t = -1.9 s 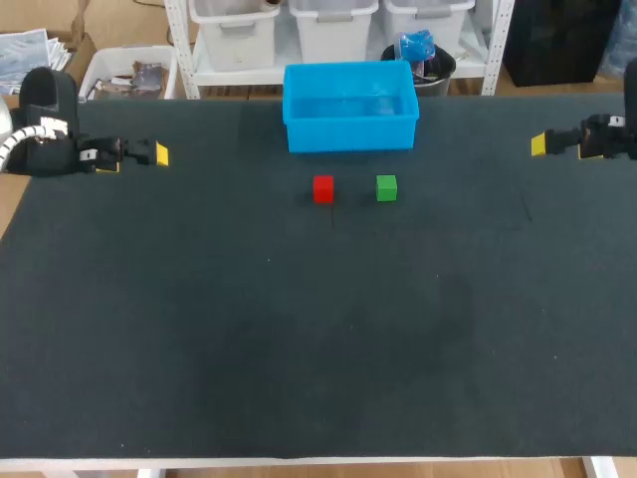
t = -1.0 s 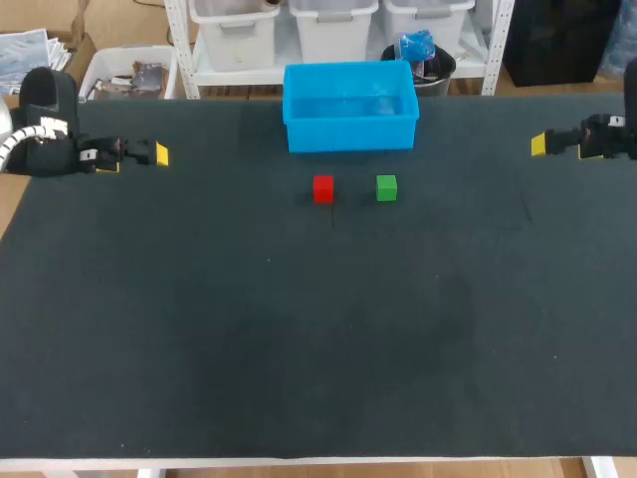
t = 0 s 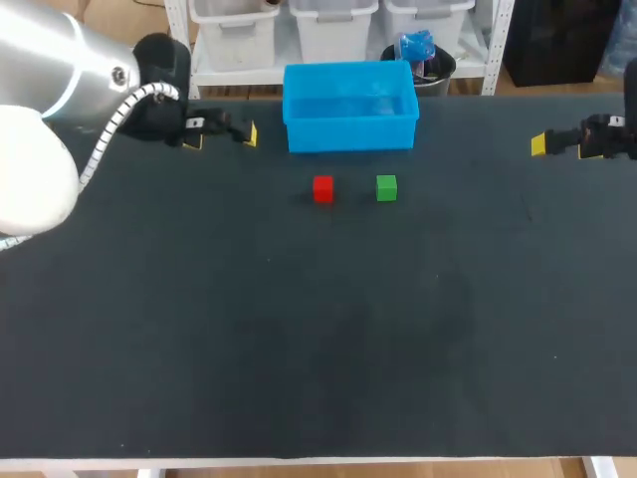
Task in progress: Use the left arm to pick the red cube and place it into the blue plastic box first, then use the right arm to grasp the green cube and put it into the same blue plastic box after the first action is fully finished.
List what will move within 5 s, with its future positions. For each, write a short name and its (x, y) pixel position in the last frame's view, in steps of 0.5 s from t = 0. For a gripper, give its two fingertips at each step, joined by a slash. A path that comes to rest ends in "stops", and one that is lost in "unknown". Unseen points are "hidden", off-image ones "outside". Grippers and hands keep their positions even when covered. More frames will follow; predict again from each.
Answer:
left gripper: (255, 137)/(200, 144) (288, 144)/(231, 149) (321, 150)/(261, 154) (333, 158)/(273, 160) (344, 163)/(285, 165) (350, 172)/(292, 174) (346, 190)/(289, 194) (349, 198)/(293, 201) (348, 195)/(293, 198) (339, 196)/(302, 198) (336, 185)/(309, 187)

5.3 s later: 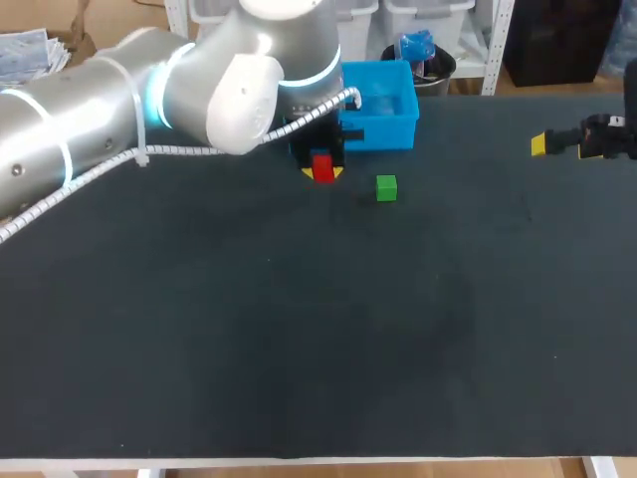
red cube: (322, 168) (315, 121) (308, 104) (303, 103) (307, 88) (320, 80) (324, 80) (329, 90) (335, 104) (341, 117) (341, 117)
left gripper: (335, 176)/(313, 178) (329, 130)/(305, 131) (323, 114)/(299, 114) (318, 113)/(295, 113) (321, 96)/(298, 95) (331, 87)/(310, 85) (336, 87)/(314, 85) (341, 97)/(320, 95) (352, 97)/(321, 95) (364, 78)/(314, 77) (340, 72)/(289, 70)

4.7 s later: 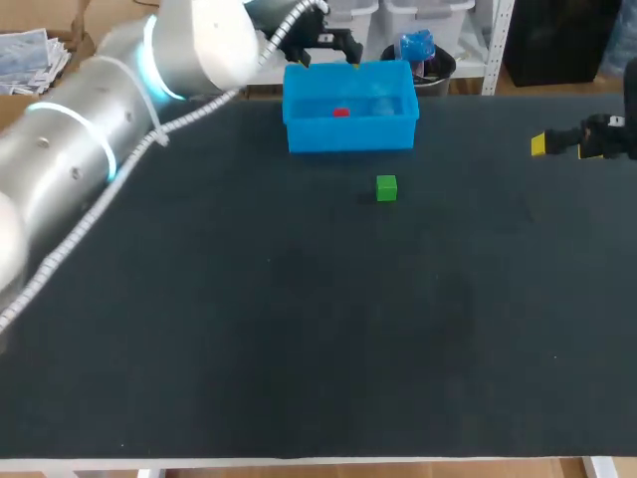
left gripper: (356, 68)/(307, 68) (328, 75)/(278, 72) (303, 105)/(252, 105) (277, 145)/(228, 141) (261, 169)/(214, 158) (259, 168)/(216, 152) stops
right gripper: (533, 146)/(580, 153) (533, 146)/(580, 153) (533, 146)/(580, 153) (533, 146)/(580, 153) (533, 146)/(580, 153) (529, 149)/(576, 155) (516, 154)/(564, 158) (493, 158)/(545, 160) (465, 161)/(521, 161) (435, 165)/(495, 163) (400, 174)/(461, 169)

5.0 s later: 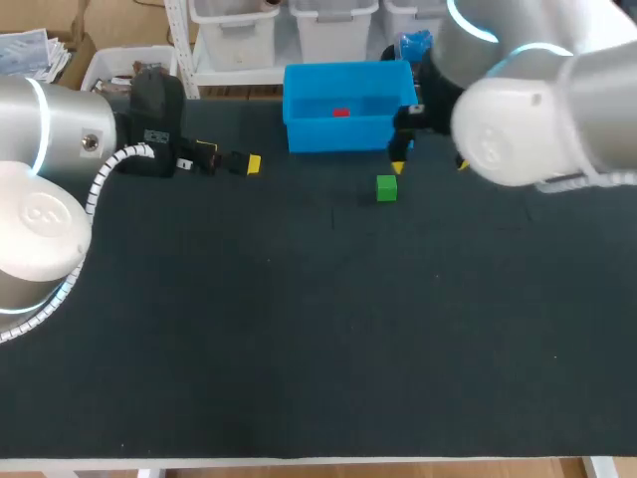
green cube: (386, 188) (386, 188) (386, 188) (386, 188) (386, 188) (386, 188) (386, 188) (386, 188) (386, 188) (390, 188) (390, 166)
right gripper: (398, 174)/(459, 169) (377, 172)/(439, 168) (367, 170)/(429, 167) (367, 171)/(428, 169) (360, 185)/(418, 183) (361, 189)/(417, 187) (362, 193)/(417, 191) (363, 196)/(417, 194) (364, 197)/(418, 195) (375, 197)/(407, 196) (379, 175)/(401, 174)

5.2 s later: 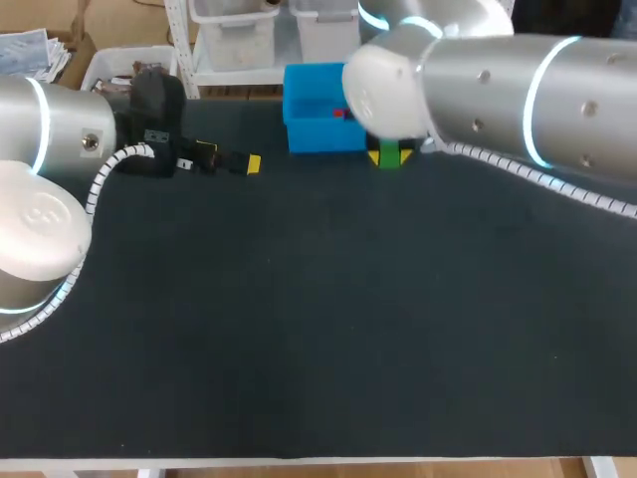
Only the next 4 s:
green cube: (389, 154) (385, 110) (387, 109) (386, 108) hidden hidden hidden hidden (373, 111)
right gripper: (378, 164)/(401, 163) (373, 121)/(397, 119) (375, 120)/(399, 119) (372, 111)/(396, 109) (369, 96)/(393, 95) (372, 89)/(395, 88) (372, 99)/(395, 98) (366, 101)/(389, 100) (351, 86)/(405, 86)

